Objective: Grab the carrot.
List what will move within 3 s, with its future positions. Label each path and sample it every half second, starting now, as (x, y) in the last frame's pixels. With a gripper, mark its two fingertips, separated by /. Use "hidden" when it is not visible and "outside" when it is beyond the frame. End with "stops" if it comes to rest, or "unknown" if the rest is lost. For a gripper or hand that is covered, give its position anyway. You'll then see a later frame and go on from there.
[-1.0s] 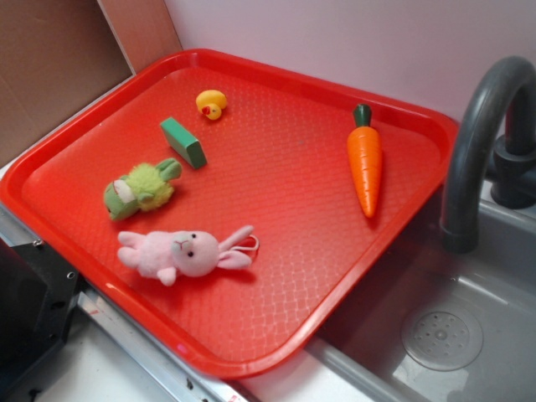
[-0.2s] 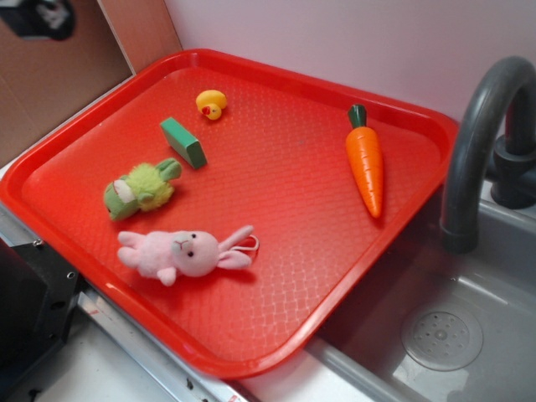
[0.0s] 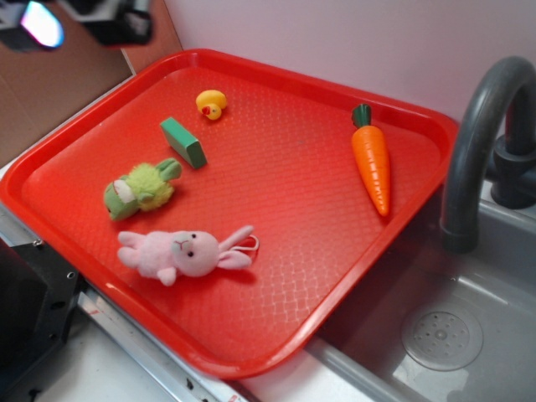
orange toy carrot: (371, 160) (371, 161) (365, 161) (370, 160) (371, 160) (364, 151) (322, 107)
robot's right gripper: (99, 59)/(173, 52) (215, 74)/(287, 44) (298, 106)/(368, 79) (332, 141)/(400, 118) (348, 159)/(414, 141) (347, 161)/(395, 150) (284, 91)/(335, 82)

